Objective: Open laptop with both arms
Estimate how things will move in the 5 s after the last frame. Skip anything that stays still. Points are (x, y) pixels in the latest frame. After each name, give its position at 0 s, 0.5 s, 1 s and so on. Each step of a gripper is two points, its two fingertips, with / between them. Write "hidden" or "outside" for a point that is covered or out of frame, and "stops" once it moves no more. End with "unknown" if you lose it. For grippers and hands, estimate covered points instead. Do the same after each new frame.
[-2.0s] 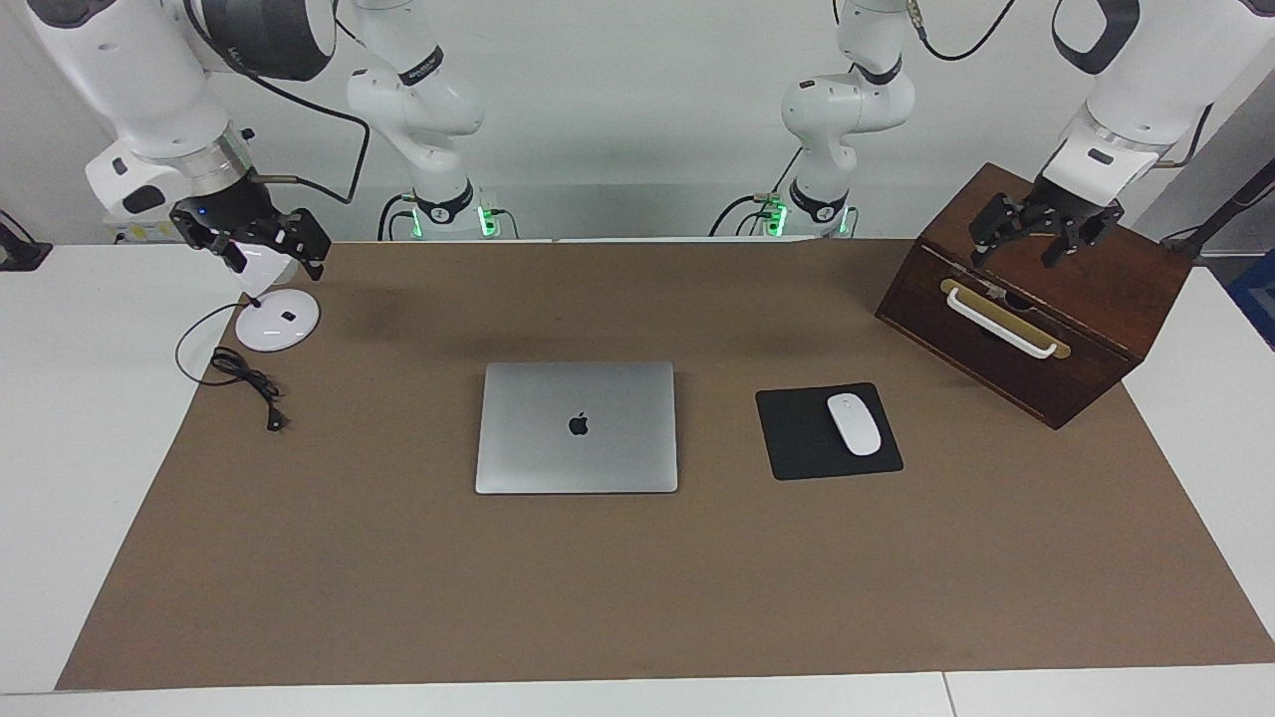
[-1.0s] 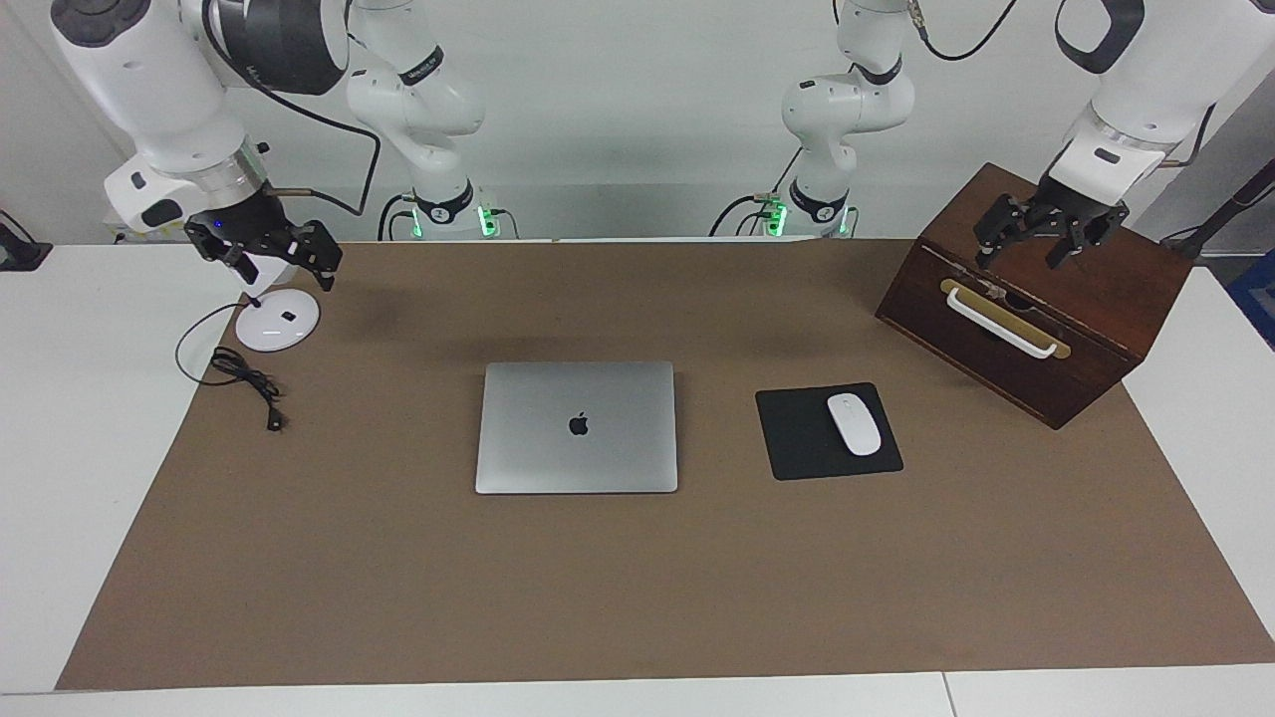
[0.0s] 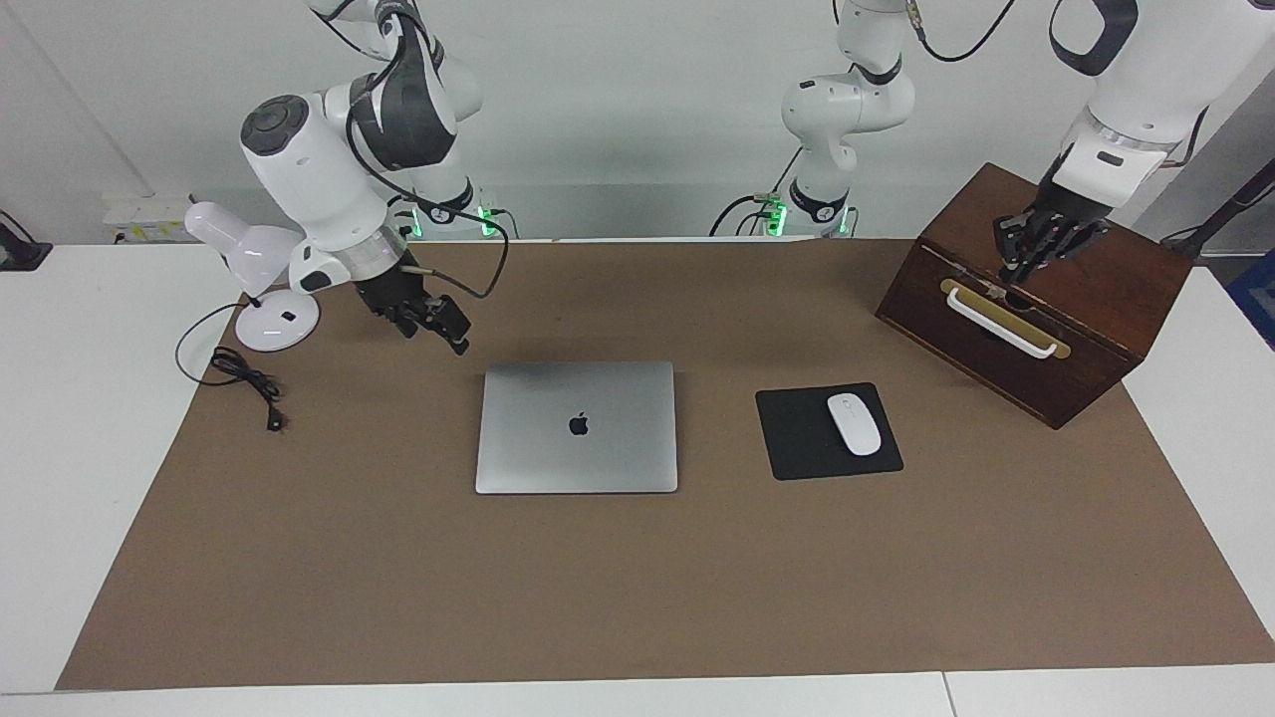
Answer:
robot's left gripper: (1014, 279)/(1019, 279) (1022, 302)/(1022, 301) (958, 328)/(959, 328) (877, 344)/(878, 344) (812, 358)/(812, 358) (759, 361)/(760, 361) (696, 346)/(697, 346) (680, 343)/(680, 343) (672, 364)/(672, 364) (672, 377)/(673, 377) (676, 383)/(676, 383)
robot's right gripper: (426, 336)/(470, 352) (498, 341)/(531, 361) (532, 339)/(557, 361) (530, 336)/(549, 356) (523, 328)/(540, 348) (502, 336)/(517, 355) (496, 335)/(503, 355) (520, 337)/(526, 356) (525, 339)/(530, 357) (534, 341)/(540, 358) (529, 351)/(538, 367)

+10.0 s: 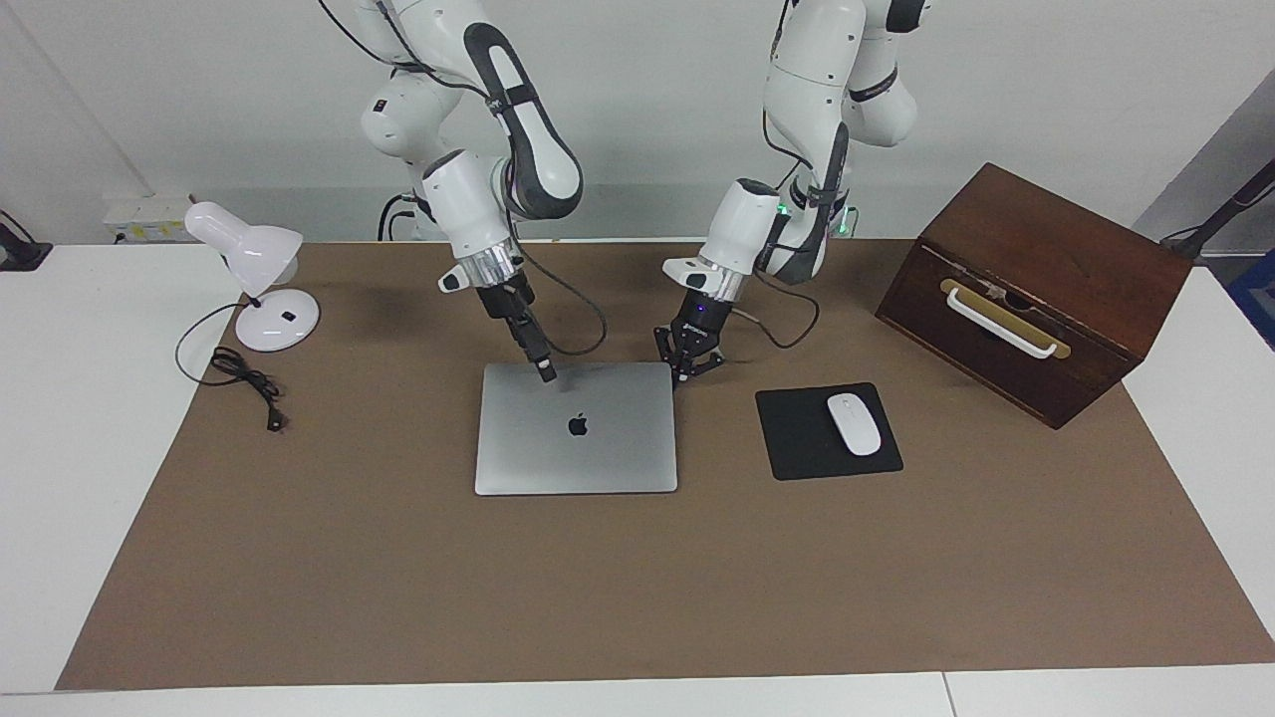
robot's right gripper: (538, 363)/(550, 378) (537, 367)/(550, 382) (545, 375)/(559, 389) (546, 378)/(560, 391) (547, 379)/(562, 393) (547, 380)/(562, 394) (547, 381)/(562, 395) (552, 385)/(566, 396) (555, 389)/(569, 400) (552, 400)/(564, 411) (545, 420)/(556, 432)

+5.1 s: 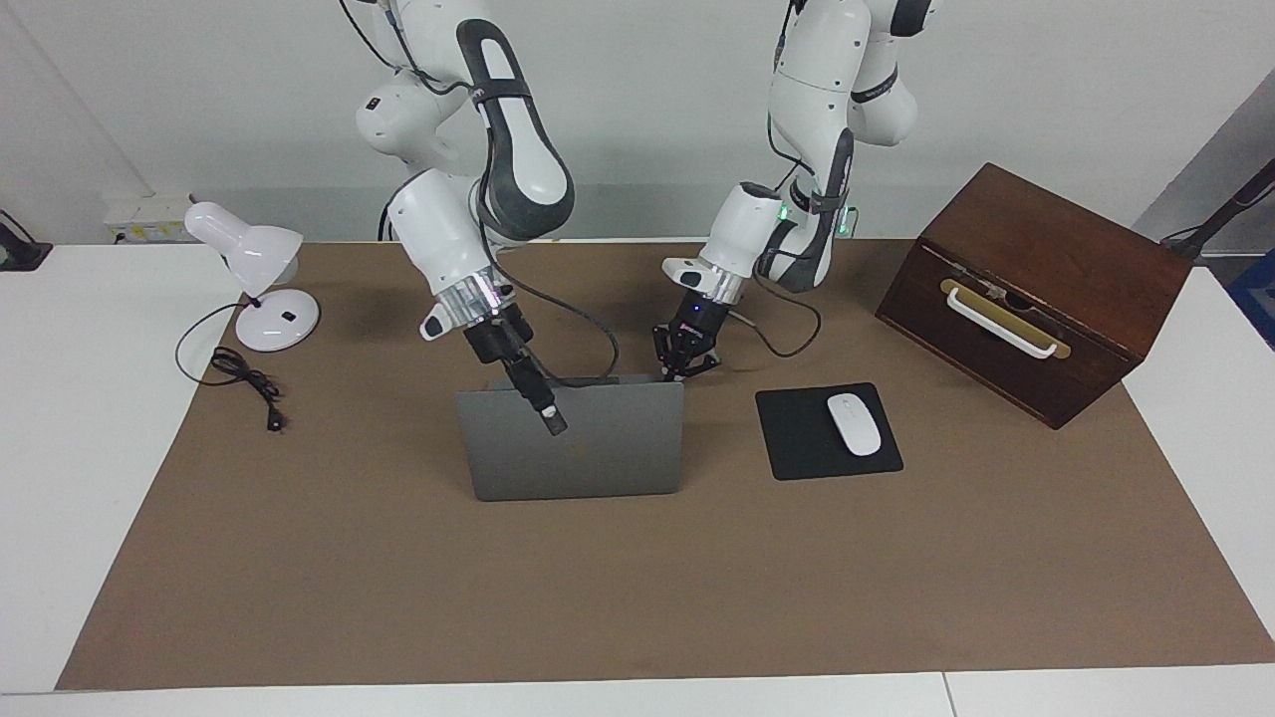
robot's left gripper: (666, 393)/(666, 393) (666, 393)/(666, 393) (666, 393)/(666, 393) (666, 393)/(666, 393) (666, 393)/(666, 393) (666, 393)/(666, 393) (666, 395)/(666, 396) (667, 409)/(667, 409) (679, 393)/(680, 394) (712, 376)/(712, 376) (743, 349)/(776, 357)
robot's right gripper: (545, 422)/(556, 434) (533, 434)/(544, 446) (535, 446)/(547, 457) (545, 469)/(562, 482) (554, 466)/(569, 480) (549, 422)/(555, 450) (482, 371)/(496, 403) (434, 313)/(483, 326) (318, 302)/(383, 303) (301, 299)/(367, 302) (297, 294)/(363, 297)

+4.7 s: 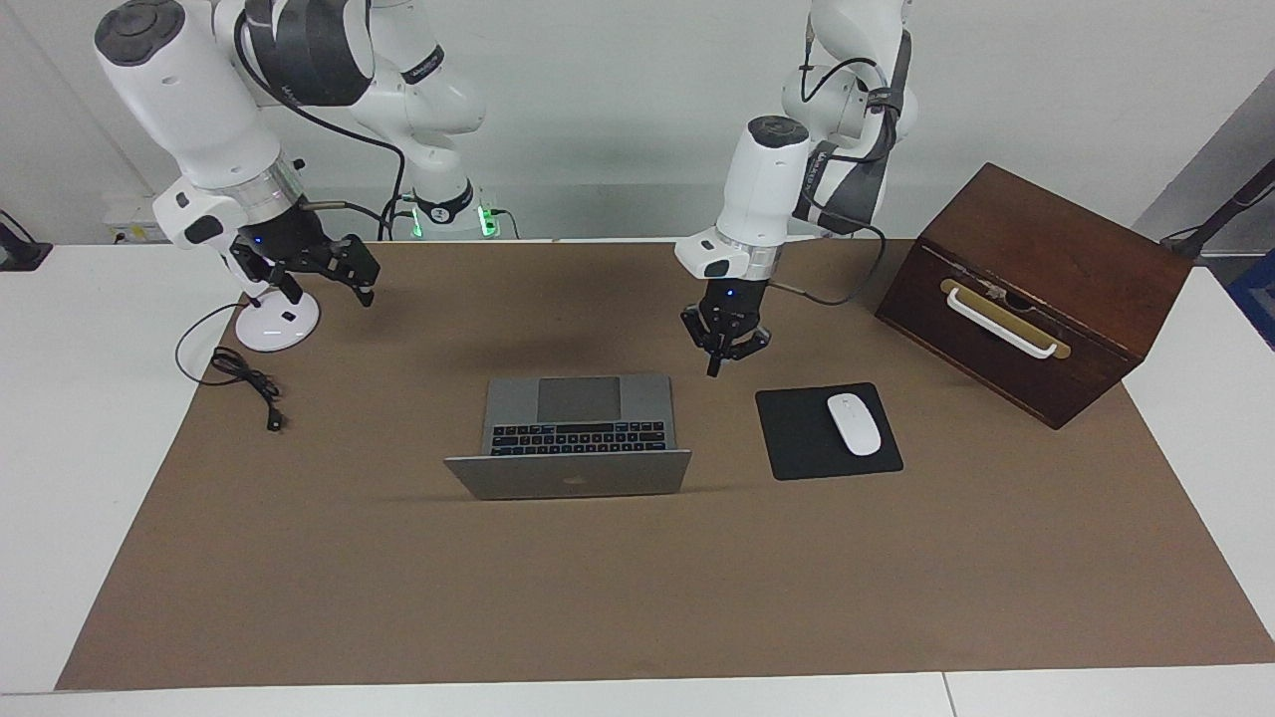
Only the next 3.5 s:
robot's left gripper: (722, 369)/(724, 370) (760, 333)/(811, 344) (783, 305)/(846, 314) (820, 308)/(883, 314) (925, 299)/(988, 293) (970, 275)/(1034, 265) stops
robot's right gripper: (300, 298)/(366, 301) (295, 288)/(362, 291) (293, 278)/(359, 281) (285, 272)/(352, 276) (281, 266)/(349, 269) (280, 266)/(348, 269) (262, 260)/(332, 268) (261, 259)/(331, 267)

